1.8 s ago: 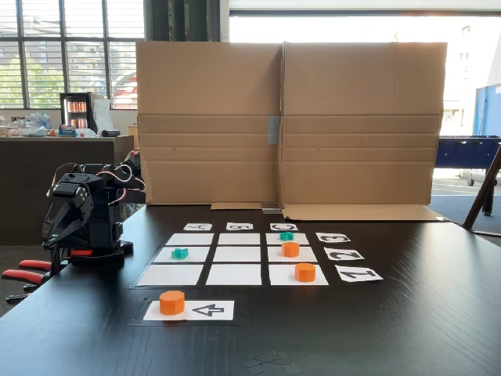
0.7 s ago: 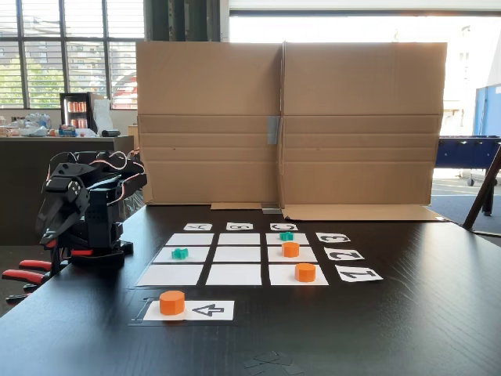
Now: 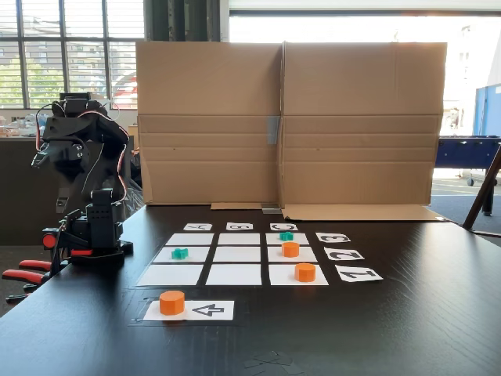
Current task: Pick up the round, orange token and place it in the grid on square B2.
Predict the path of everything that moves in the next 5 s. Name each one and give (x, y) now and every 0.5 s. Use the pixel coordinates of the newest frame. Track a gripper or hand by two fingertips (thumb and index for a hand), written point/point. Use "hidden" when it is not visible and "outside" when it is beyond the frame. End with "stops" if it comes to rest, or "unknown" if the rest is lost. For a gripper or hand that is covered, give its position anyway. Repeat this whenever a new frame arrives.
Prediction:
round orange token: (171, 302) (171, 302) (171, 302) (171, 302) (171, 302) (171, 302) (171, 302) (171, 302) (171, 302) (166, 290) (150, 230)
black robot gripper: (37, 168)/(33, 164) (71, 193)/(79, 179) (105, 219)/(126, 193) (124, 253)/(161, 228) (144, 288)/(196, 263) (152, 300)/(210, 273) (158, 304)/(218, 275) (160, 305)/(201, 296) (160, 304)/(182, 311) (155, 293)/(175, 298) (140, 233)/(157, 232)

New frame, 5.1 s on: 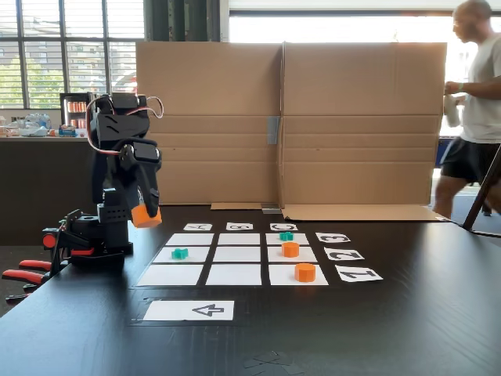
round orange token: (146, 215) (180, 187) (236, 191) (235, 213) (235, 235) (235, 248) stops
black robot gripper: (136, 219)/(153, 216) (170, 197)/(189, 185) (228, 199)/(247, 190) (225, 219)/(251, 212) (222, 240)/(256, 234) (192, 237)/(221, 231) (119, 197)/(127, 193) (62, 192)/(58, 189) (31, 238)/(27, 235) stops
human hand on the left: (445, 86)/(441, 92) outside outside outside outside (50, 99)/(39, 97) outside outside outside outside outside
human hand on the right: (455, 102)/(448, 103) outside outside outside outside (65, 132)/(59, 131) outside outside outside outside outside

